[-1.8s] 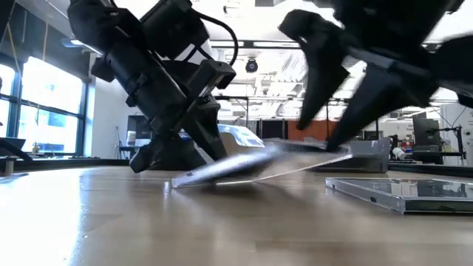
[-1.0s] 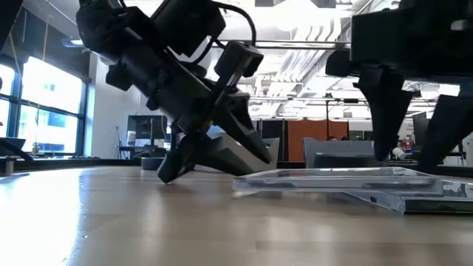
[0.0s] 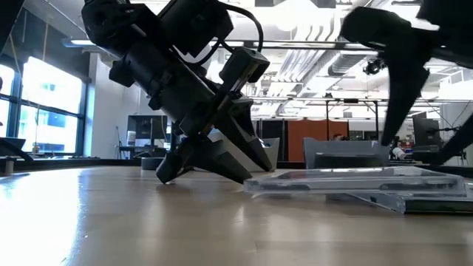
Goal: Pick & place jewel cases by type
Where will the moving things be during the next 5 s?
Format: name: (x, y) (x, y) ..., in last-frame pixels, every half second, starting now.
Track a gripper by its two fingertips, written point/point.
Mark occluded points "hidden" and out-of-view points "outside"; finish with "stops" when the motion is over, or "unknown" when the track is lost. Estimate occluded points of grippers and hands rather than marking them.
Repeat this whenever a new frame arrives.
clear jewel case with starburst logo: (355, 182) (355, 181) (350, 180) (335, 174) (330, 145) (340, 87) (346, 64) (351, 66) (355, 67) (344, 88) (344, 121)
clear jewel case with dark insert: (429, 193) (433, 191) (428, 190) (402, 189) (380, 190) (377, 190) stops
left gripper: (252, 184)/(271, 170) (255, 184)/(272, 169) (257, 182)/(273, 168) (255, 178)/(276, 166) (259, 163)/(279, 151) (268, 128)/(287, 114) (258, 96)/(287, 82) (234, 64)/(282, 52) (210, 33)/(277, 23) (237, 36)/(294, 6) (259, 47)/(303, 1)
right gripper: (384, 146)/(432, 166) (388, 154)/(432, 171) (382, 159)/(422, 173) (360, 155)/(395, 174) (348, 134)/(371, 158) (348, 94)/(362, 113) (353, 75)/(363, 90) (363, 72)/(371, 83) (373, 68)/(380, 75) (361, 87)/(366, 92) (354, 124)/(358, 129)

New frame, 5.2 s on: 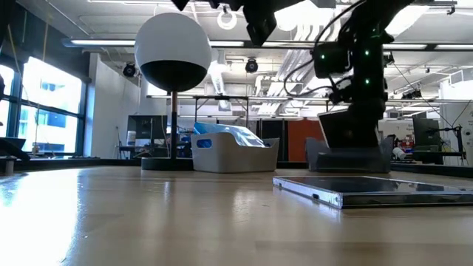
clear jewel case with starburst logo: (350, 134) (359, 135) (361, 139) (361, 146) (364, 151) (364, 151) (364, 156) stops
translucent grey plastic bin: (349, 154) (360, 154) stops
left gripper: (258, 47)/(302, 0) (254, 51)/(304, 7) (253, 53)/(305, 9) (253, 53)/(305, 9) (251, 55)/(304, 11) (246, 59)/(298, 18) (245, 61)/(296, 21) (246, 59)/(286, 24) (248, 57)/(268, 28) (249, 80)/(259, 57) (250, 141)/(262, 124)
right gripper: (356, 139)/(361, 144) (370, 139)/(375, 144) (371, 139)/(377, 144) (354, 134)/(361, 137) (335, 117)/(339, 119) (360, 125)/(368, 132) (347, 130)/(353, 137) (342, 131)/(350, 136) (358, 129)/(373, 135) (375, 139)/(396, 145) (393, 166)/(421, 172)

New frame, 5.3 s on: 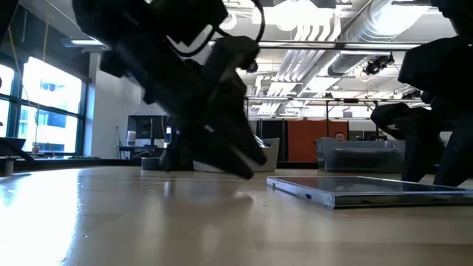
clear jewel case with dark insert: (369, 190) (348, 189) (333, 189) (333, 189) (323, 189) (321, 188) (331, 189) (336, 187) (343, 170) (355, 145) (364, 126)
left gripper: (251, 177)/(265, 163) (284, 165)/(297, 146) (305, 146)/(316, 121) (266, 132)/(280, 116) (235, 172)/(255, 159) (234, 189)/(254, 174) (245, 190)/(265, 172) (248, 182)/(268, 165) (263, 152)/(283, 135) (289, 111)/(307, 93) (313, 78)/(328, 60)
right gripper: (404, 183)/(436, 188) (389, 183)/(420, 189) (378, 183)/(408, 189) (366, 181)/(399, 188) (351, 179)/(377, 185) (346, 178)/(371, 184) (351, 179)/(378, 185) (355, 180)/(383, 185) (355, 179)/(383, 185) (355, 177)/(383, 183) (354, 174)/(381, 180)

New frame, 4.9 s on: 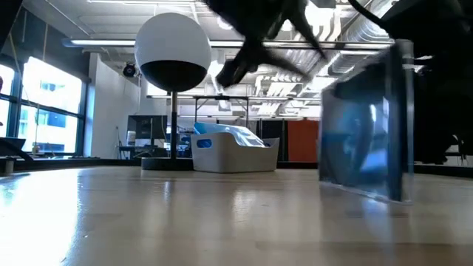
clear jewel case with dark insert: (365, 126) (359, 126) (334, 136) (281, 162) (228, 188) (152, 188) (145, 188) (179, 191) (204, 191) (225, 188) (290, 190)
left gripper: (310, 78)/(326, 60) (322, 79)/(338, 61) (329, 85)/(345, 67) (327, 97)/(344, 79) (326, 109)/(343, 92) (250, 124)/(266, 111) (117, 134)/(135, 131) (125, 172)/(142, 163) (136, 183)/(153, 170) (148, 183)/(167, 168) (220, 177)/(234, 157)
right gripper: (355, 176)/(383, 182) (349, 168)/(375, 174) (346, 160)/(368, 165) (345, 149)/(365, 153) (344, 137)/(361, 141) (326, 137)/(348, 145) (290, 133)/(319, 148) (247, 153)/(270, 173) (264, 157)/(292, 177) (305, 155)/(341, 174) (296, 157)/(330, 182)

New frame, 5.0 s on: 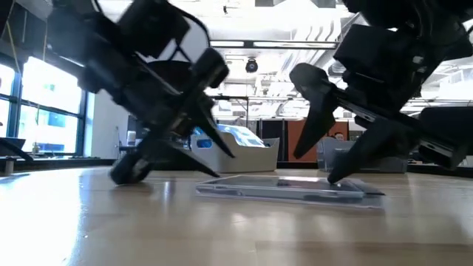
clear jewel case with dark insert: (290, 190) (342, 185) (355, 185) (354, 185) (332, 181) (331, 167) (341, 153) (351, 140) (375, 149) (409, 173) (415, 177)
left gripper: (220, 177)/(234, 157) (225, 184)/(240, 167) (255, 180)/(268, 162) (274, 182)/(288, 166) (278, 177)/(295, 166) (290, 151)/(304, 142) (303, 136)/(313, 126) (314, 123)/(322, 113) (324, 115)/(331, 105) (333, 110)/(340, 101) (342, 121)/(350, 115)
right gripper: (296, 157)/(330, 182) (352, 159)/(392, 180) (371, 161)/(415, 181) (367, 160)/(411, 180) (355, 153)/(395, 178) (355, 153)/(384, 178) (358, 147)/(382, 163) (360, 139)/(383, 145) (371, 121)/(389, 128) (388, 95)/(400, 111) (399, 105)/(412, 113)

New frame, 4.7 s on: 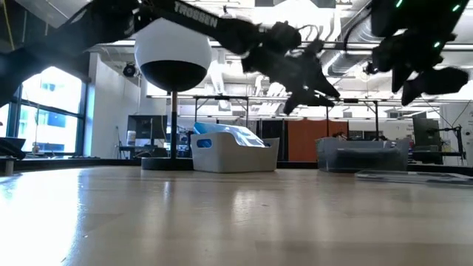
clear jewel case with dark insert: (415, 177) (415, 177) (415, 177) (415, 177) (415, 177) (415, 177) (416, 178) (417, 178) (414, 175) (408, 170) (403, 165)
left gripper: (334, 105)/(340, 96) (358, 125)/(367, 120) (406, 124)/(416, 117) (388, 156)/(399, 139) (386, 171)/(395, 146) (378, 172)/(386, 152) (373, 174)/(381, 161) (370, 177)/(378, 172) (368, 177)/(376, 172) (366, 176)/(374, 164) (364, 175)/(372, 155)
right gripper: (394, 92)/(404, 105) (403, 114)/(417, 120) (407, 134)/(422, 135) (394, 135)/(405, 132) (364, 137)/(374, 135) (389, 152)/(401, 153) (400, 162)/(412, 164) (399, 168)/(412, 170) (394, 165)/(407, 167) (386, 156)/(399, 159) (379, 147)/(390, 151)

